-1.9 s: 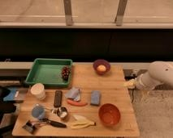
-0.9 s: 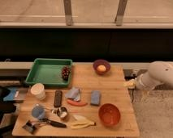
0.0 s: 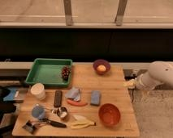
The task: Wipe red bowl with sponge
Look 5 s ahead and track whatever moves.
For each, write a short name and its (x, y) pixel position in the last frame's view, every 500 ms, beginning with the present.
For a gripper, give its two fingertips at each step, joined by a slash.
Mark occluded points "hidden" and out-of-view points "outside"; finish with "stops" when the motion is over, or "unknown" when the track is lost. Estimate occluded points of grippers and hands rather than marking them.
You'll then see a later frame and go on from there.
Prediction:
blue sponge: (95, 98) (95, 98) (95, 98) (95, 98) (95, 98) (95, 98) (95, 98) (95, 98) (95, 98) (95, 98) (98, 94)
robot's right gripper: (125, 87)/(144, 95) (123, 86)/(141, 93) (107, 92)/(126, 95) (99, 101)/(118, 101) (97, 100)/(116, 99) (87, 99)/(105, 97) (84, 104)/(101, 102) (85, 101)/(102, 99) (88, 102)/(103, 100) (93, 102)/(98, 101) (98, 99)/(99, 98)

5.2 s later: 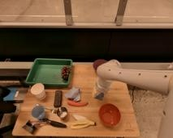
blue sponge: (100, 92) (110, 92) (114, 98) (112, 103) (107, 106) (104, 107) (105, 107) (108, 109) (109, 109) (107, 109) (110, 112)
robot's right gripper: (100, 95)/(101, 95) (110, 96)/(111, 96) (116, 102)/(117, 102) (115, 109)/(116, 109) (108, 111)/(109, 111) (106, 111)/(107, 111) (106, 112)/(108, 112) (109, 114)/(111, 114) (110, 113)/(111, 113) (107, 112)/(108, 112) (110, 118)/(111, 118)

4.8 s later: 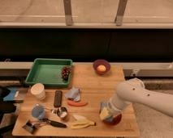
blue sponge: (106, 112) (114, 111) (115, 106) (116, 110) (118, 113) (117, 111) (111, 111) (106, 117) (113, 119) (112, 112) (113, 113)
robot's right gripper: (108, 116)/(109, 116) (115, 116)/(117, 116) (116, 111)/(117, 111) (111, 111)/(112, 111) (118, 119)/(119, 119) (120, 115)/(121, 115) (113, 114)/(114, 114) (107, 122)/(109, 122) (114, 125)/(116, 124) (113, 116)/(114, 115) (105, 116)/(106, 116)

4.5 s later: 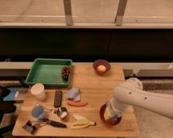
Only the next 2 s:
blue sponge: (112, 112) (113, 113) (114, 115) (113, 113) (110, 108)
robot's right gripper: (113, 116)/(114, 115) (105, 116)/(106, 116) (110, 124)/(112, 124) (118, 117)/(119, 117) (108, 113)/(109, 113)

